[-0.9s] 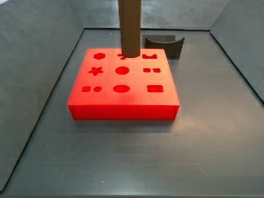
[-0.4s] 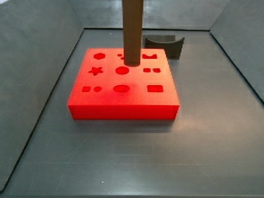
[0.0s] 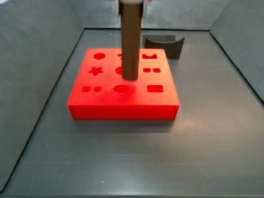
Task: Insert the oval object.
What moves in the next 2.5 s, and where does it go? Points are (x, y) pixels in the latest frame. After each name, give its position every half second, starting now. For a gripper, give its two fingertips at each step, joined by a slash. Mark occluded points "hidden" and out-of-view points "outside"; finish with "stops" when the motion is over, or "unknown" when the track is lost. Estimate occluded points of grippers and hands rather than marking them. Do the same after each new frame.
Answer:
brown oval peg: (131, 40) (129, 46) (119, 51) (122, 56) (124, 62) (125, 68)
gripper: (142, 14)/(120, 13) (140, 24)/(118, 24) (130, 30)/(108, 29) (135, 36)/(114, 36) (134, 52)/(114, 51) (134, 58)/(115, 57)

